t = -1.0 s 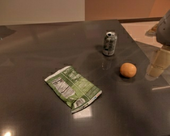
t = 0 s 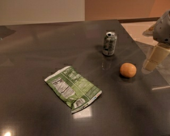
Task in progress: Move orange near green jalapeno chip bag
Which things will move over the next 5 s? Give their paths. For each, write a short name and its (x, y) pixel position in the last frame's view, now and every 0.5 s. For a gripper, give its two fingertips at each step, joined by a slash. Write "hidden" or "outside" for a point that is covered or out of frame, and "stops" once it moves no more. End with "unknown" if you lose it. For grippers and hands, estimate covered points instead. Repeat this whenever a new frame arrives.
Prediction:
orange: (128, 70) (128, 70) (128, 70) (128, 70) (128, 70) (128, 71) (124, 70) (117, 70) (108, 72) (103, 74) (101, 75)
robot gripper: (145, 72)/(144, 34) (139, 74)/(137, 40) (136, 79)/(133, 47) (133, 82)/(130, 53) (131, 84)/(127, 58) (128, 78)/(126, 66) (125, 77)/(122, 65) (118, 77)/(115, 65) (110, 79)/(106, 66) (105, 81)/(101, 69) (103, 82)/(99, 70)

